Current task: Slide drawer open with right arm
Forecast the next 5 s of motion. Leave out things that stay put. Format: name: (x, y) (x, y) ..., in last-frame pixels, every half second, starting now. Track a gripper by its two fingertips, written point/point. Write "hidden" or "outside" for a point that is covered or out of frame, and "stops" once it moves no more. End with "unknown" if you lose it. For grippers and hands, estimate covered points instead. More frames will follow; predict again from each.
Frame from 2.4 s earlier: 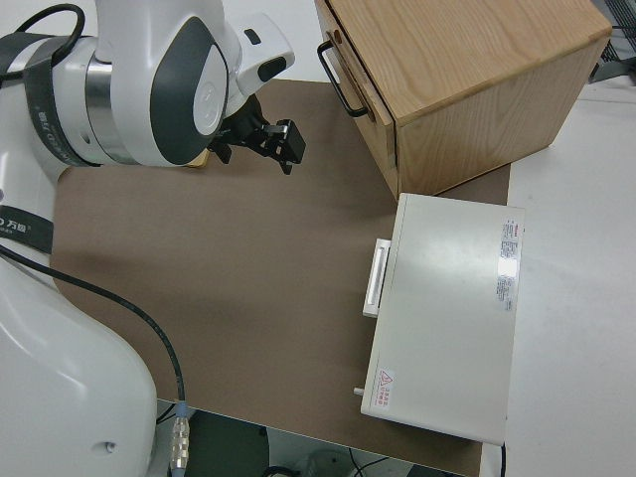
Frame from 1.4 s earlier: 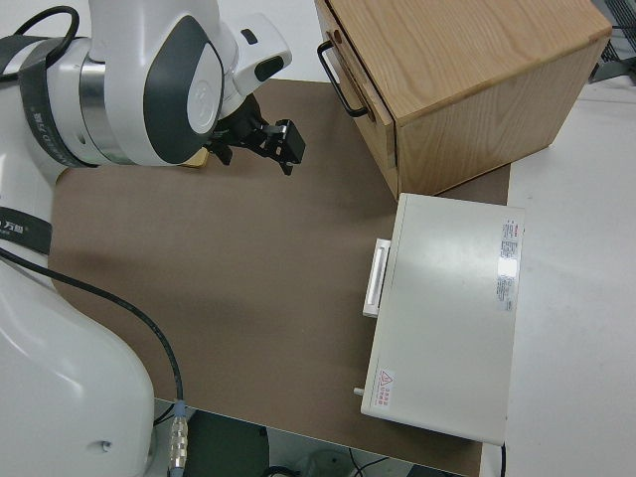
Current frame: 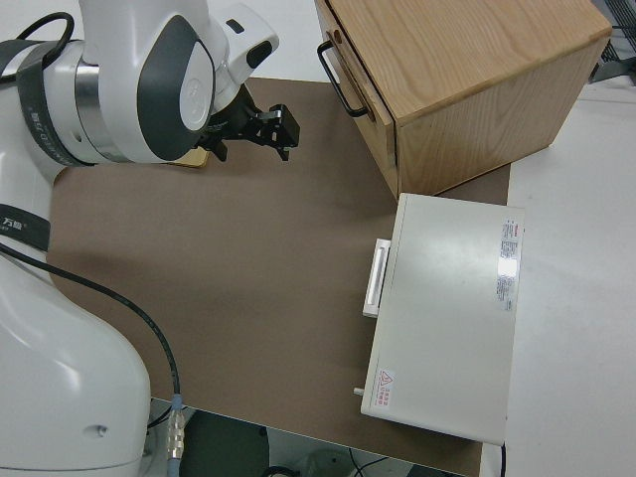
robot's right gripper: (285, 157)/(227, 157) (296, 147)/(242, 157) (305, 142)/(254, 157) (306, 135)/(256, 153) (312, 127)/(264, 149) (319, 103)/(281, 137) (318, 85)/(291, 124) (330, 66)/(315, 107) (329, 75)/(320, 110) (336, 69)/(332, 104) (340, 63)/(339, 96)

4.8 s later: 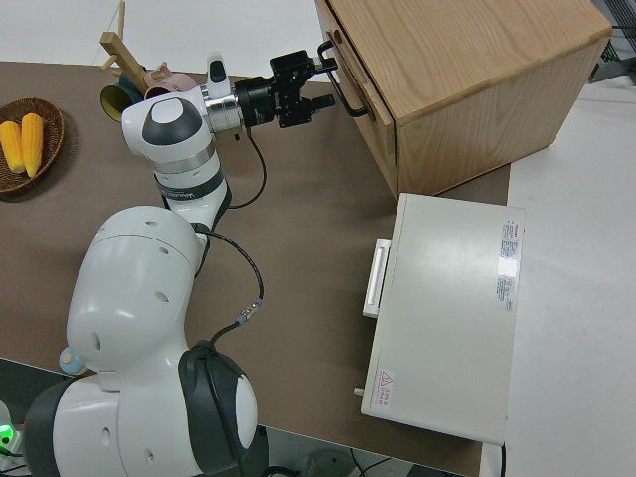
wooden drawer with black handle: (419, 70) (419, 70) (419, 70) (416, 71) (408, 75) (388, 83) (368, 92) (347, 101) (324, 111) (309, 117) (305, 119)
small green carton: hidden hidden hidden hidden hidden hidden hidden (335, 115) (310, 127) (295, 134) (289, 136)
robot's right gripper: (337, 62)/(336, 96) (344, 70)/(343, 101) (348, 75)/(348, 101) (353, 77)/(354, 89) (350, 86)/(350, 90) (339, 91)/(340, 95) (312, 103)/(313, 108) (272, 123)/(274, 129) (248, 136)/(251, 144) (231, 148)/(235, 157) (216, 148)/(227, 167)

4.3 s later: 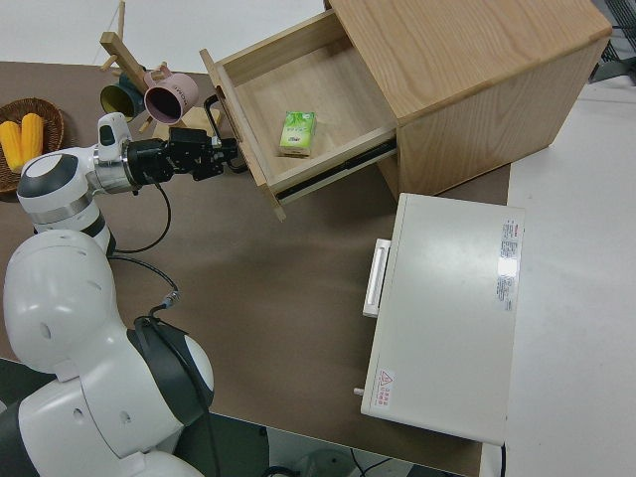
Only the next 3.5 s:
small green carton: (297, 133) (292, 135) (286, 137) stops
robot's right gripper: (237, 143)/(241, 151) (223, 150)/(230, 163) (209, 150)/(222, 172) (197, 157)/(208, 184) (207, 167)/(183, 188) (247, 166)/(201, 173) (264, 171)/(212, 167) (281, 179)/(228, 172)

